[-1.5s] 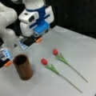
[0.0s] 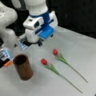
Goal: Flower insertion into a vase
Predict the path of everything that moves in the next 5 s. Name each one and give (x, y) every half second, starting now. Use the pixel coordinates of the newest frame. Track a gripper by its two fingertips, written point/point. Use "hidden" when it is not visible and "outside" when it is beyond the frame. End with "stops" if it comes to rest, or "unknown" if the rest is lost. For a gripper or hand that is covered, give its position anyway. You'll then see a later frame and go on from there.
gripper: (42, 45)/(51, 37) (45, 50)/(54, 42) (50, 59)/(59, 51) (59, 70)/(66, 62) (61, 74)/(68, 65) (60, 76)/(67, 67) (60, 79)/(67, 70) (60, 79)/(67, 70) (60, 79)/(67, 70) (61, 79)/(66, 71) (63, 77)/(64, 75)

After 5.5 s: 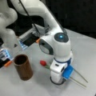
red tulip with green stem: (62, 73) (60, 65) (58, 57) (56, 49) (56, 39) (53, 35) (47, 34) (38, 34) (27, 35) (14, 35) (3, 34)
gripper: (64, 75)/(64, 74) (61, 67)/(62, 67) (59, 59)/(59, 59) (57, 51)/(57, 50) (56, 42)/(57, 42) (55, 31)/(55, 31) (50, 36)/(50, 36) (38, 35)/(38, 35) (30, 39)/(31, 38) (16, 39)/(16, 39) (4, 37)/(4, 37)

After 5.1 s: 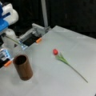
red tulip with green stem: (1, 33) (1, 33) (1, 33) (2, 33) (3, 33) (3, 33) (5, 33) (7, 34) (7, 35) (7, 35) (10, 41)
gripper: (3, 37)/(4, 36) (4, 36)/(4, 36) (3, 36)/(3, 36) (4, 34)/(4, 34) (4, 35)/(5, 35) (4, 35)/(4, 35) (5, 34)/(5, 34) (6, 35)/(7, 35) (6, 36)/(6, 35) (6, 36)/(7, 36) (9, 42)/(10, 42)

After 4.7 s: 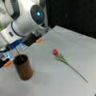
red tulip with green stem: (9, 37) (11, 44) (13, 48) (13, 50) (13, 51) stops
gripper: (7, 38)/(8, 38) (11, 45)/(11, 45) (13, 50)/(13, 49) (13, 50)/(15, 49) (10, 53)/(19, 47) (16, 56)/(27, 48) (23, 51)/(33, 43) (34, 46)/(43, 38) (47, 42)/(55, 35) (54, 47)/(61, 40) (60, 50)/(67, 43)

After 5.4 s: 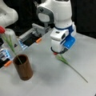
gripper: (62, 53)/(69, 45) (63, 56)/(70, 48) (64, 60)/(71, 52) (65, 64)/(71, 56) (65, 67)/(71, 59) (65, 68)/(71, 60) (66, 67)/(71, 61) (69, 64)/(69, 64) (69, 64)/(69, 64) (67, 63)/(70, 60) (66, 64)/(71, 57)

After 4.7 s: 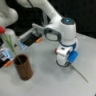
red tulip with green stem: (71, 65) (71, 65) (71, 65) (71, 65) (71, 65) (70, 64) (69, 60) (67, 52) (64, 44) (56, 41) (40, 40)
gripper: (67, 63)/(70, 58) (66, 65)/(72, 58) (67, 68)/(73, 60) (67, 69)/(73, 61) (68, 69)/(72, 64) (70, 67)/(70, 66) (70, 63)/(71, 63) (68, 54)/(68, 54) (65, 45)/(65, 45) (58, 44)/(58, 44) (43, 43)/(43, 43)

